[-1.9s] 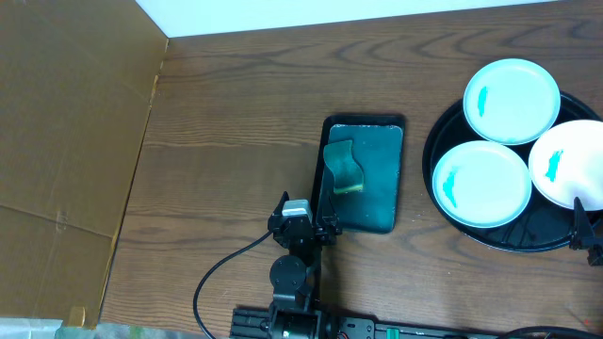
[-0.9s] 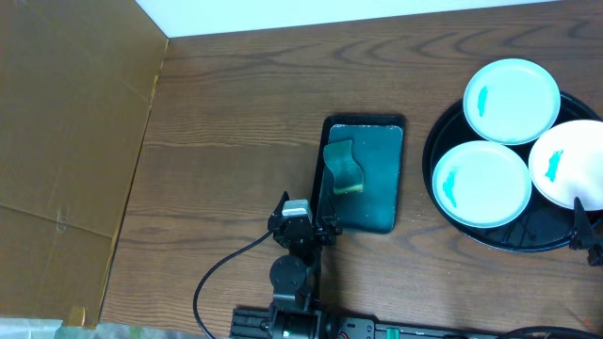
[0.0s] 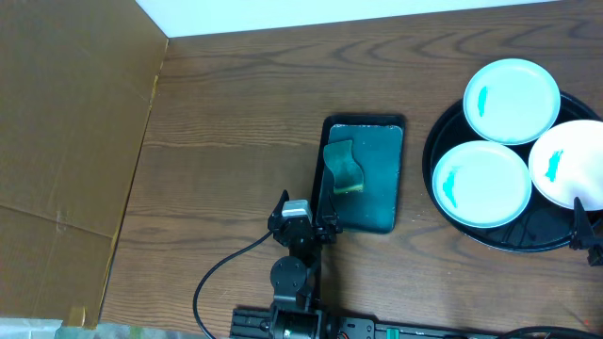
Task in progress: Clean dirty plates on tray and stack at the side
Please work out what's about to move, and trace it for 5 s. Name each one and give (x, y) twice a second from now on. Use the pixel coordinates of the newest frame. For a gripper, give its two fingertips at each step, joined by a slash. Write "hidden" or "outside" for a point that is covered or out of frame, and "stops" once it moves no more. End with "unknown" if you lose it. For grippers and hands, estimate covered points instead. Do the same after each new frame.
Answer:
left gripper: (285, 190)/(329, 192) (301, 190)/(343, 197) (316, 189)/(356, 202) (327, 178)/(359, 196) (336, 160)/(354, 182) (345, 141)/(350, 169) (342, 144)/(353, 163) (336, 152)/(358, 159) (332, 159)/(363, 156) (335, 160)/(361, 157) (339, 160)/(357, 159)

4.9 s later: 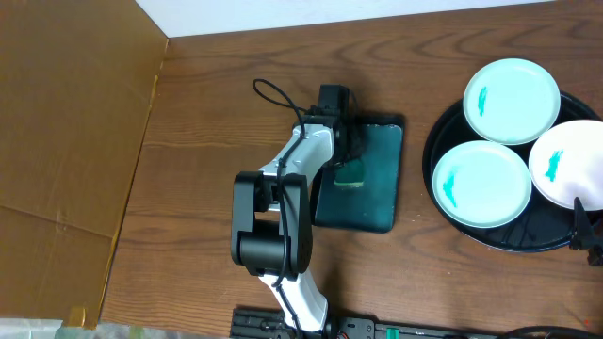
green and yellow sponge: (347, 162) (347, 167) (347, 171) (346, 173) (346, 175) (346, 172) (340, 148) (342, 157) (346, 173) stops
left gripper: (339, 158)/(355, 157) (336, 168)/(364, 164) (334, 173)/(367, 168) (332, 175)/(367, 169) (334, 176)/(364, 171) (337, 173)/(356, 170) (331, 151)/(348, 148) (334, 160)/(351, 157) (338, 175)/(356, 173) (339, 178)/(357, 176) (340, 173)/(357, 172)

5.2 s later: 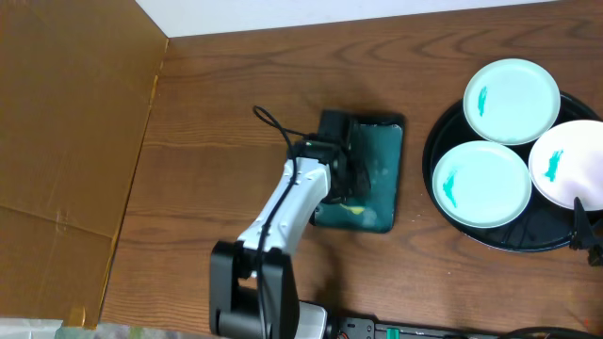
green and yellow sponge: (351, 185) (384, 144) (422, 159) (460, 174) (491, 186) stops
left gripper: (343, 186)/(361, 185) (373, 143)/(390, 149) (409, 153)/(431, 160) (445, 163)/(473, 170) (458, 167)/(490, 174) (379, 142)/(412, 151) (363, 137)/(397, 146) stops
right gripper: (577, 198)/(601, 198) (577, 198)/(601, 198) (577, 198)/(601, 198) (577, 198)/(601, 198) (579, 200)/(601, 200) (590, 214)/(601, 214) (591, 169)/(601, 164) (559, 174)/(582, 172) (520, 196)/(556, 199) (514, 192)/(545, 193) (509, 185)/(535, 184)

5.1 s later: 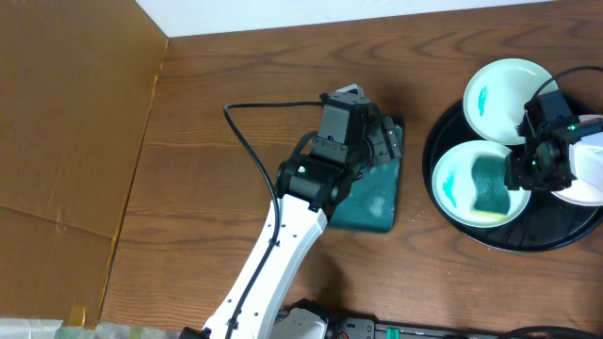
green and yellow sponge: (491, 186) (491, 186) (490, 186) (490, 186) (490, 186) (489, 186) (489, 187) (485, 186) (460, 173) (465, 163) (467, 167)
left gripper: (363, 137)/(397, 146) (376, 144)/(409, 152) (406, 157)/(436, 164) (440, 170)/(470, 177) (469, 181)/(499, 188) (471, 182)/(499, 189) (474, 184)/(499, 191) (474, 183)/(494, 191) (454, 172)/(471, 179) (457, 161)/(474, 167) (457, 165)/(475, 170)

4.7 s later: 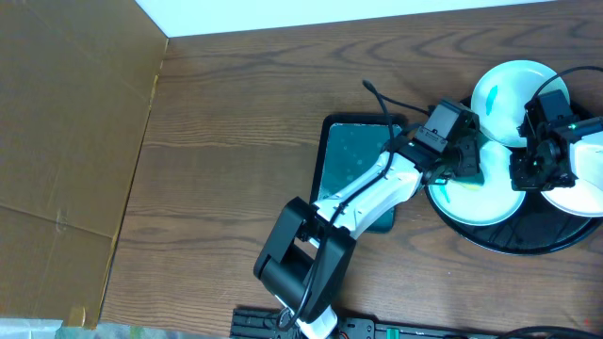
green and yellow sponge: (467, 158) (467, 175) (466, 180) (465, 179) (464, 179) (464, 179) (465, 179) (465, 179) (454, 172) (454, 164) (459, 166)
left gripper: (458, 156)/(475, 162) (457, 173)/(475, 177) (457, 177)/(475, 181) (445, 171)/(471, 176) (448, 174)/(475, 182) (454, 178)/(478, 188) (455, 180)/(478, 189) (457, 180)/(479, 190) (446, 173)/(466, 182) (446, 164)/(464, 171) (450, 166)/(469, 171)

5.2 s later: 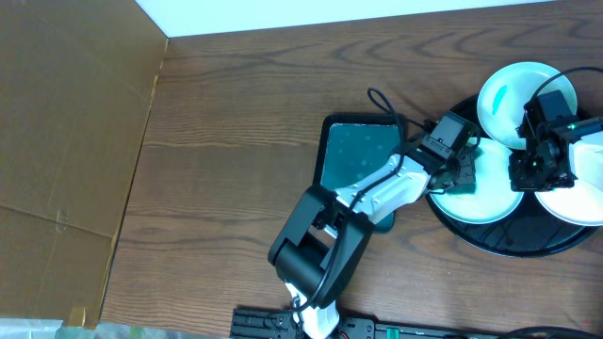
green and yellow sponge: (459, 169) (447, 167) (442, 159) (446, 160) (449, 161) (457, 170) (464, 180) (455, 174) (409, 147) (360, 133) (341, 136)
light green plate: (475, 180) (471, 179) (473, 180) (472, 180) (472, 179) (473, 180) (475, 181) (474, 182) (471, 176) (477, 160) (485, 140)
white plate: (581, 180) (579, 182) (579, 184) (578, 187) stops
left gripper: (450, 169)/(469, 173) (439, 166)/(458, 172) (435, 158)/(453, 165) (439, 160)/(457, 167) (443, 161)/(461, 169) (449, 169)/(467, 176) (456, 177)/(474, 183) (448, 172)/(466, 178) (402, 146)/(420, 153) (353, 132)/(371, 139) (334, 136)/(353, 141)
right gripper: (513, 183)/(526, 183) (510, 182)/(523, 182) (511, 183)/(525, 183) (511, 183)/(524, 183) (511, 183)/(524, 183) (511, 183)/(525, 183) (512, 183)/(525, 183) (510, 183)/(523, 183) (507, 177)/(520, 176) (506, 162)/(519, 160) (507, 149)/(518, 145)

